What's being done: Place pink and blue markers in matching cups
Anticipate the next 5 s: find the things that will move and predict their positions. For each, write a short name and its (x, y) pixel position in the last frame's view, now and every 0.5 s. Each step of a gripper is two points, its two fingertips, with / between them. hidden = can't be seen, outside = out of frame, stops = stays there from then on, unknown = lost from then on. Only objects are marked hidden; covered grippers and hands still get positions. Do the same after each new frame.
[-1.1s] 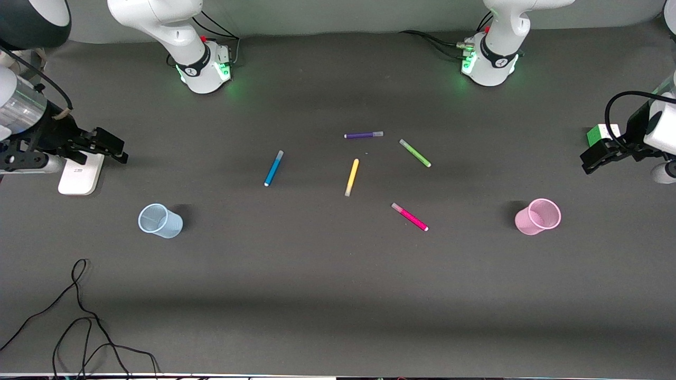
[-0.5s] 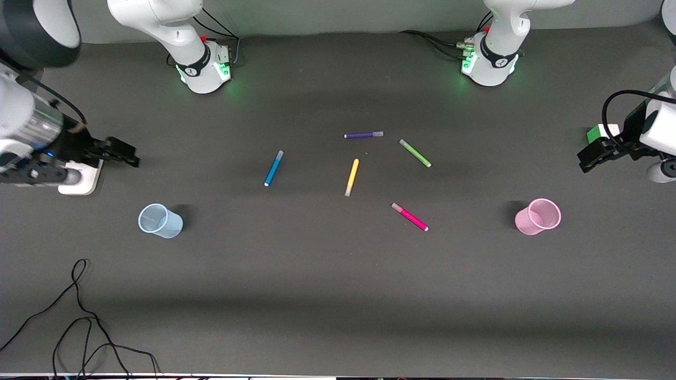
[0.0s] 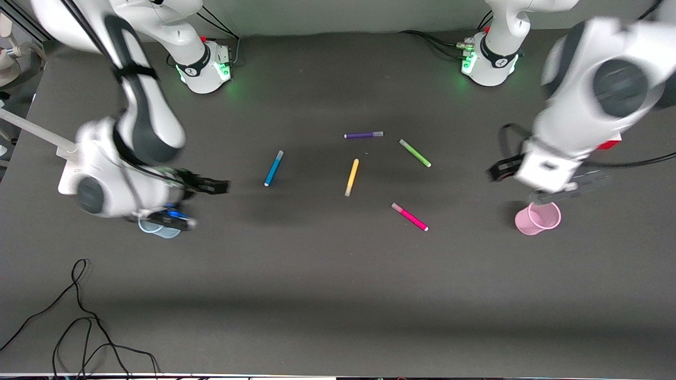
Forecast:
blue marker: (274, 168) (274, 168) (274, 168) (273, 169) (267, 176) (209, 192) (185, 205) (167, 217) (155, 224) stops
pink marker: (410, 217) (410, 217) (410, 217) (410, 217) hidden (455, 216) (493, 211) (537, 206) (561, 202) (546, 206) (539, 211)
robot's left gripper: (501, 178)/(540, 165) (429, 212)/(455, 192) (408, 232)/(425, 210) (396, 221)/(409, 204) (399, 214)/(402, 211) (440, 217)/(443, 212) (534, 210)/(538, 204) (559, 207)/(560, 201) (560, 198)/(561, 193) (547, 199)/(547, 194) (551, 208)/(551, 189)
robot's right gripper: (199, 177)/(227, 183) (240, 177)/(263, 187) (252, 172)/(272, 182) (265, 174)/(271, 178) (263, 182)/(266, 184) (197, 201)/(201, 203) (131, 219)/(137, 220) (126, 228)/(132, 229) (121, 225)/(142, 227) (92, 210)/(126, 211) (64, 170)/(102, 167)

